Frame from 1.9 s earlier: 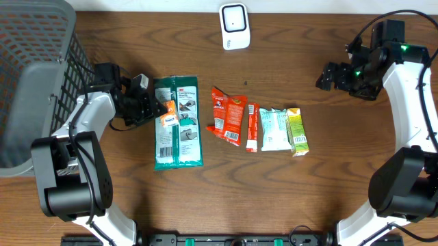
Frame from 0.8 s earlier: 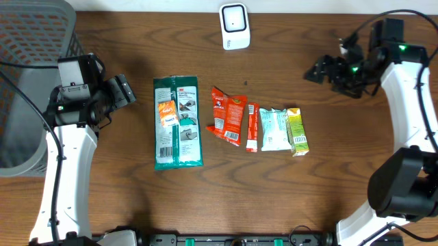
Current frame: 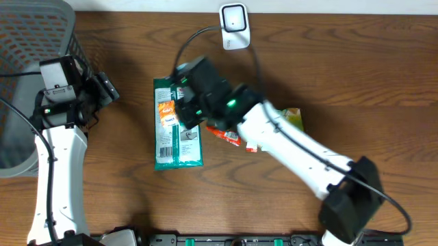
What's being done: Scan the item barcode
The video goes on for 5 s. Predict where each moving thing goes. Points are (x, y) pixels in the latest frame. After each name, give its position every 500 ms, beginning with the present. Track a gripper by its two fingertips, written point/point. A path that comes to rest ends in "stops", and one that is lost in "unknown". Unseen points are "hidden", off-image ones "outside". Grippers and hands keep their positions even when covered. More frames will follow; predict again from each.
small orange packet: (168, 113) hidden hidden (172, 110) (167, 112) (168, 113) (175, 109) stops
robot's right gripper: (174, 113)/(181, 108) (161, 118)/(164, 116) (178, 112)/(178, 112) (195, 108)/(196, 108) (176, 97)/(178, 96) (173, 109)/(173, 109) (188, 110)/(188, 110) (192, 108)/(192, 108) (196, 90)/(222, 82) (236, 101)/(269, 94) (246, 102)/(279, 94)

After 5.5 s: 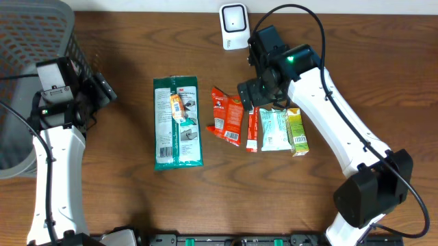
robot's right gripper: (246, 102)/(280, 93) (241, 99)/(275, 90) (238, 97)/(271, 89) (238, 103)/(270, 95) (239, 101)/(272, 92) (246, 103)/(266, 100) (251, 115)/(266, 113) (271, 114)/(293, 114) (279, 112)/(302, 112) (284, 114)/(307, 112) (290, 116)/(307, 115)

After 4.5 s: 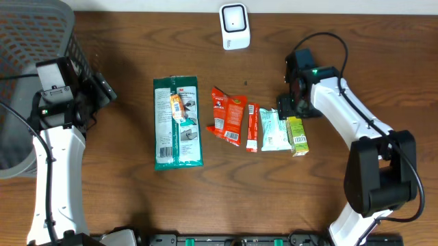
green and yellow carton: (297, 131) (297, 131) (298, 132) (299, 132) (298, 132) (305, 120) (320, 82) hidden hidden (324, 55) (320, 73)
robot's right gripper: (284, 114)/(307, 112) (290, 116)/(307, 115) (294, 119)/(308, 120) (291, 120)/(305, 122) (295, 121)/(302, 122) (301, 107)/(309, 108) (326, 58)/(335, 60) (344, 42)/(352, 45) (337, 47)/(345, 49) (329, 40)/(337, 42) (318, 67)/(326, 69)

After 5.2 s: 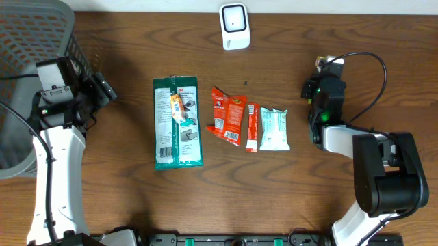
green and yellow carton: (318, 80) (315, 78) (313, 68) (308, 64) (300, 72) (298, 74) (295, 69) stops
robot's right gripper: (317, 69)/(325, 70) (317, 78)/(325, 78) (314, 61)/(322, 61) (302, 57)/(310, 57) (298, 64)/(305, 63) (297, 68)/(304, 67) (290, 67)/(311, 65) (297, 63)/(311, 62) (291, 31)/(327, 27) (290, 46)/(320, 44) (288, 38)/(316, 37)

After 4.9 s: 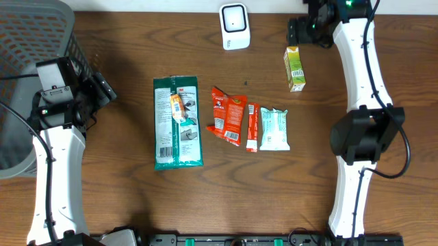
green and yellow carton: (294, 68) (294, 68) (296, 73) (318, 55) (334, 54) (323, 70) (313, 100) (310, 109) (306, 111) stops
robot's right gripper: (289, 38)/(317, 37) (283, 55)/(298, 54) (291, 58)/(297, 57) (320, 42)/(327, 42) (346, 41)/(354, 42) (319, 71)/(326, 72) (312, 102)/(319, 103) (310, 111)/(316, 113) (300, 123)/(313, 126) (316, 99)/(331, 103) (328, 92)/(332, 94)

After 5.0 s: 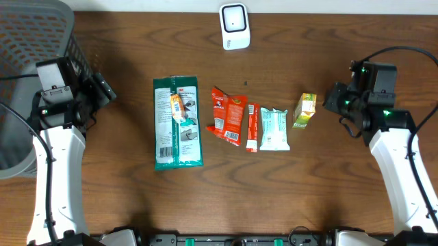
green and yellow carton: (305, 111) (305, 111) (305, 112) (307, 122) (312, 132) (318, 150) stops
robot's right gripper: (328, 92)/(332, 94) (313, 73)/(330, 79) (304, 91)/(318, 96) (306, 103)/(316, 106) (311, 115)/(323, 117) (315, 122)/(327, 124) (317, 122)/(335, 123) (305, 148)/(324, 143) (309, 152)/(322, 147) (309, 153)/(323, 149) (308, 148)/(318, 145)

